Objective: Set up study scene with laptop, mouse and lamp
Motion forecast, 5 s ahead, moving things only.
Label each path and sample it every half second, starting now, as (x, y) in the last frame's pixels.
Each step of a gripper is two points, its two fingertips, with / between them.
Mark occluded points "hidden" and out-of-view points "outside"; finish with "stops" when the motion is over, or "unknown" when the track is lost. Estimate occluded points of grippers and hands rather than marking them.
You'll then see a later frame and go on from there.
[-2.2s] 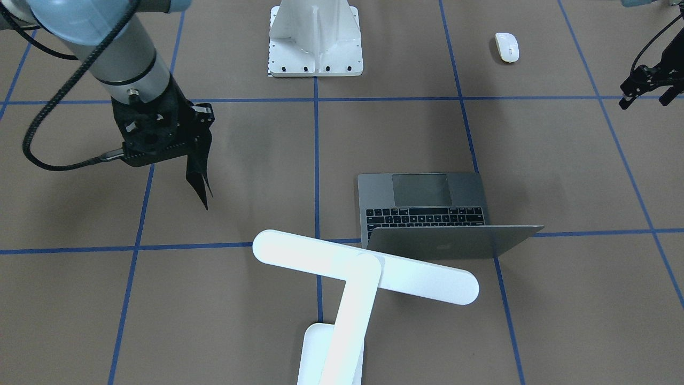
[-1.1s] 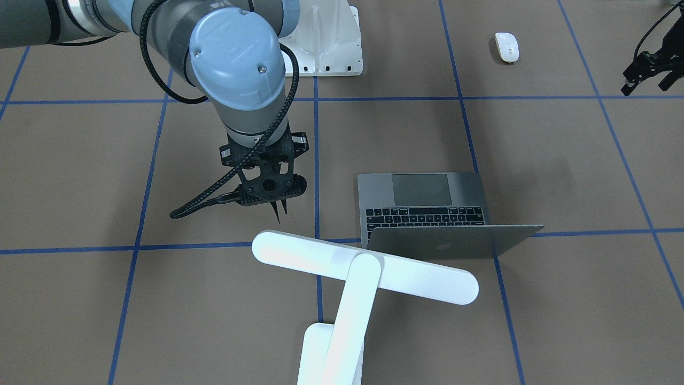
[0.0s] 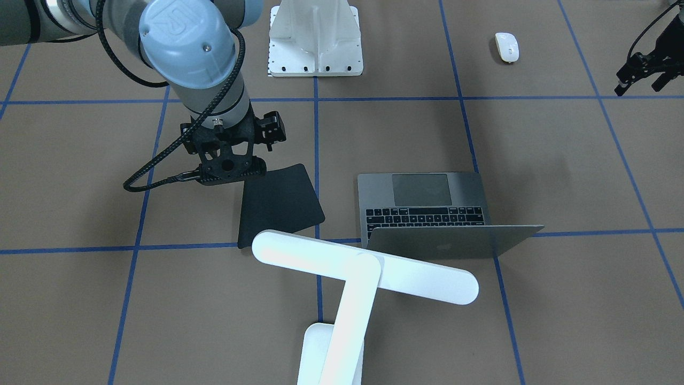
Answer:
robot's left gripper: (653, 90)/(619, 94) (646, 101)/(614, 102) (634, 93)/(604, 92) (600, 72)/(572, 72) (586, 55)/(558, 56) (539, 40)/(512, 41) (533, 32)/(505, 33) (524, 29)/(497, 29) stops
robot's right gripper: (268, 147)/(217, 154) (264, 153)/(212, 161) (264, 147)/(213, 157) (233, 143)/(186, 160) (201, 128)/(152, 146) (194, 128)/(145, 147) stops

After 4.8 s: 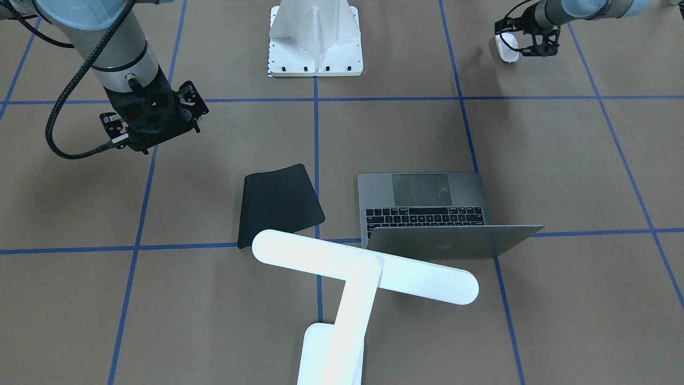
robot's left gripper: (523, 31)/(497, 32) (519, 33)/(495, 33) (519, 35)/(495, 35) (520, 36)/(496, 36) (519, 37)/(496, 36) (518, 39)/(495, 38) (517, 41)/(496, 40) (515, 41)/(497, 41) (515, 42)/(497, 42) (511, 44)/(494, 44) (508, 48)/(491, 47)

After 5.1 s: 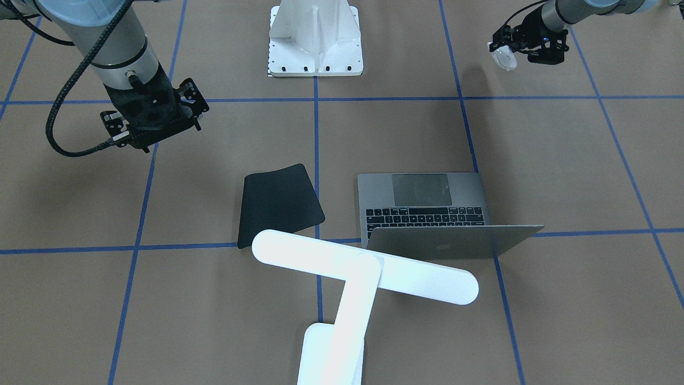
white computer mouse: (502, 56) (485, 79) (459, 93) (433, 107) (403, 122) (366, 142) (338, 160) (310, 178) (293, 188) (287, 191) (285, 192)
robot's left gripper: (508, 51)/(491, 49) (493, 74)/(475, 71) (474, 89)/(455, 85) (445, 101)/(423, 97) (415, 117)/(391, 113) (377, 134)/(351, 130) (336, 150)/(308, 148) (315, 165)/(287, 165) (308, 178)/(282, 179) (302, 180)/(276, 182) (300, 178)/(275, 180)
robot's right gripper: (196, 128)/(149, 148) (191, 129)/(143, 150) (187, 131)/(138, 151) (182, 133)/(132, 153) (168, 142)/(116, 161) (89, 171)/(31, 190) (2, 201)/outside outside stops

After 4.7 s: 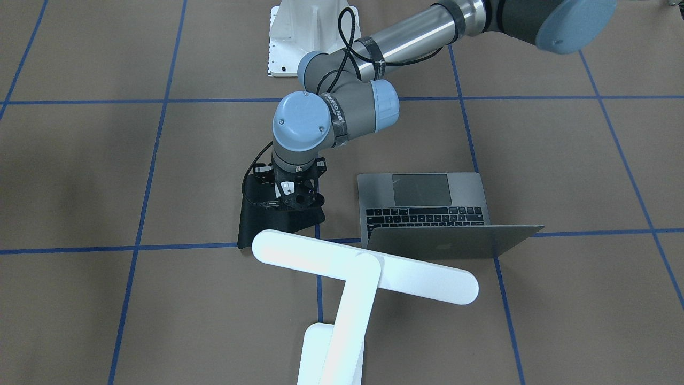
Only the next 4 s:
robot's left gripper: (301, 179)/(276, 181) (302, 176)/(272, 179) (304, 171)/(266, 173) (360, 148)/(319, 145) (514, 140)/(466, 129) outside/(642, 139) outside outside outside

